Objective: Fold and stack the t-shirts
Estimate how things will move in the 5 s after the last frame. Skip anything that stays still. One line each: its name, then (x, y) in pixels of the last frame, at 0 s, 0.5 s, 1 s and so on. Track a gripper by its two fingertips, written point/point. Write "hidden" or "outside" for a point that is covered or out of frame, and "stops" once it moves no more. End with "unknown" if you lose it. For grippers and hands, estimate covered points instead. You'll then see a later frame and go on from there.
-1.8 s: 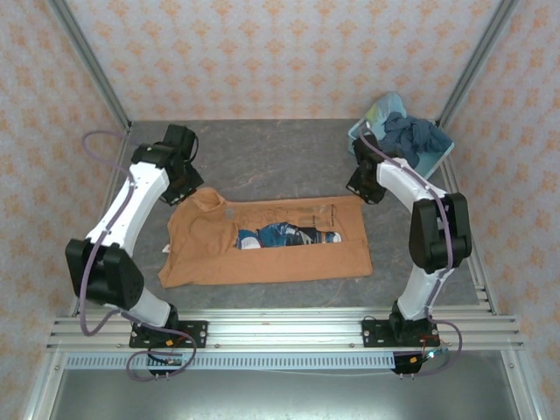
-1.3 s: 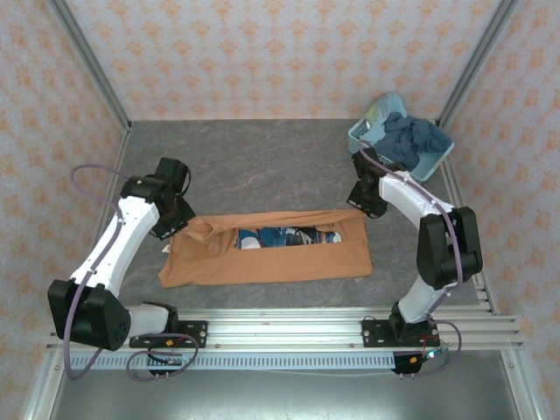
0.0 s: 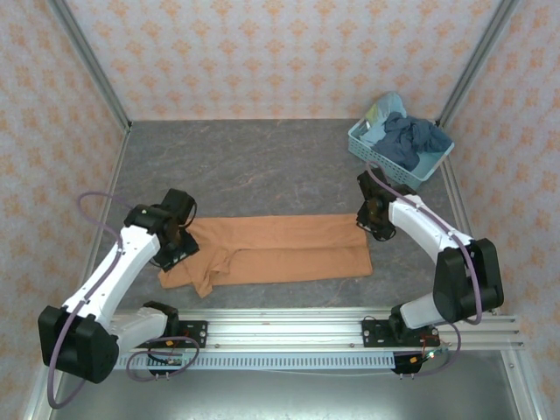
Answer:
orange t-shirt: (263, 251) (263, 251) (267, 239) (267, 239) (267, 239) (267, 239) (268, 238) (268, 238) (268, 238) (268, 238) (278, 230)
robot's left gripper: (173, 263)/(188, 254) (176, 243)/(184, 238) (169, 224)/(176, 219) (184, 252)/(195, 244) (199, 286)/(208, 276) (207, 283)/(207, 282) (196, 253)/(196, 253) (180, 257)/(180, 257) (172, 255)/(181, 250) (190, 241)/(196, 236) (211, 236)/(214, 233)
robot's right gripper: (368, 227)/(374, 230) (356, 233)/(358, 234) (359, 222)/(361, 223) (344, 214)/(350, 217) (337, 226)/(343, 229) (336, 226)/(342, 229) (339, 229)/(344, 232) (339, 229)/(344, 232) (341, 227)/(347, 230) (351, 219)/(357, 222) (359, 224)/(364, 226)

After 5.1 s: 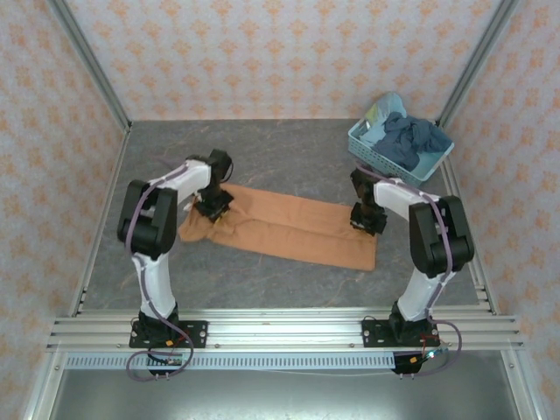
orange t-shirt: (280, 228) (301, 205) (297, 199) (298, 200) (298, 200) (298, 201) (298, 201) (298, 201) (297, 211) (297, 206) (296, 191)
robot's left gripper: (217, 220)/(220, 217) (268, 152)/(273, 147) (274, 133)/(283, 123) (266, 204)/(277, 198) (269, 277)/(282, 271) (281, 278)/(284, 277) (277, 280)/(277, 280) (276, 281)/(276, 281) (268, 287)/(268, 287) (269, 276)/(269, 276) (269, 224)/(269, 224)
robot's right gripper: (363, 231)/(367, 233) (335, 261)/(339, 266) (314, 253)/(320, 262) (347, 232)/(355, 240) (338, 262)/(349, 270) (334, 266)/(344, 273) (331, 265)/(340, 273) (334, 272)/(338, 277) (337, 283)/(337, 283) (335, 274)/(335, 274) (331, 224)/(331, 224)

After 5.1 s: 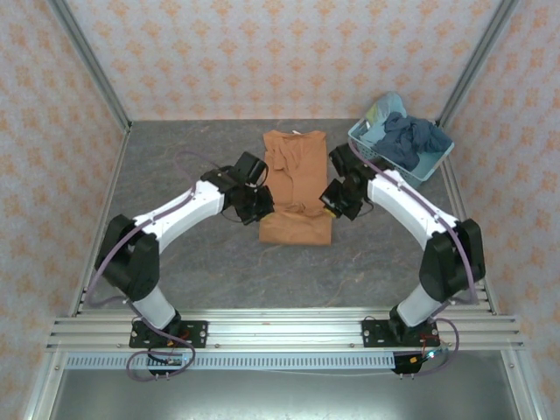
orange t-shirt: (296, 188) (295, 184) (295, 183) (296, 180) (297, 172) (298, 165) (294, 173) (289, 199) (284, 225) (282, 224) (282, 217)
robot's left gripper: (270, 213)/(270, 213) (269, 186)/(269, 186) (250, 199)/(264, 189) (256, 236)/(266, 223) (270, 221)/(270, 221) (266, 177)/(266, 177) (259, 237)/(259, 237) (257, 267)/(257, 267) (250, 246)/(250, 246) (240, 209)/(240, 209) (243, 192)/(253, 183)
robot's right gripper: (330, 212)/(330, 212) (326, 190)/(326, 190) (326, 191)/(339, 201) (321, 228)/(331, 239) (323, 225)/(323, 225) (331, 182)/(331, 182) (323, 237)/(323, 237) (324, 267)/(324, 267) (320, 246)/(320, 246) (316, 208)/(316, 208) (303, 176)/(311, 186)

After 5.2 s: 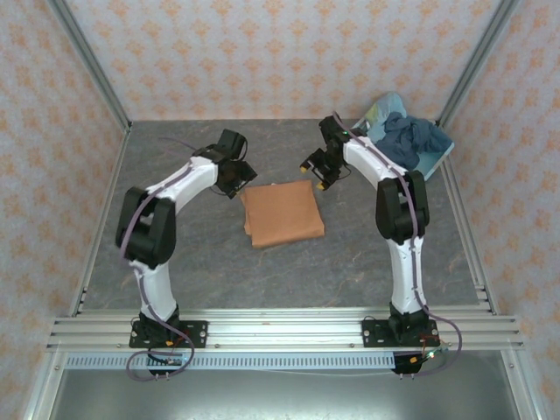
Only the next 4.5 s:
orange t-shirt: (282, 213) (282, 213) (279, 210) (240, 185) (183, 155) (167, 144) stops
robot's left gripper: (238, 190)/(250, 179) (271, 242)/(282, 225) (289, 245)/(292, 230) (249, 204)/(249, 204) (182, 170)/(182, 170) (166, 165)/(171, 156) (150, 162)/(168, 137) (138, 196)/(162, 171) (146, 214)/(177, 202) (158, 201)/(188, 193)
robot's right gripper: (305, 173)/(317, 185) (323, 206)/(334, 219) (323, 201)/(334, 216) (324, 203)/(333, 216) (321, 189)/(330, 203) (318, 175)/(327, 189) (326, 146)/(340, 171) (372, 157)/(397, 180) (389, 204)/(420, 217) (395, 196)/(423, 209)

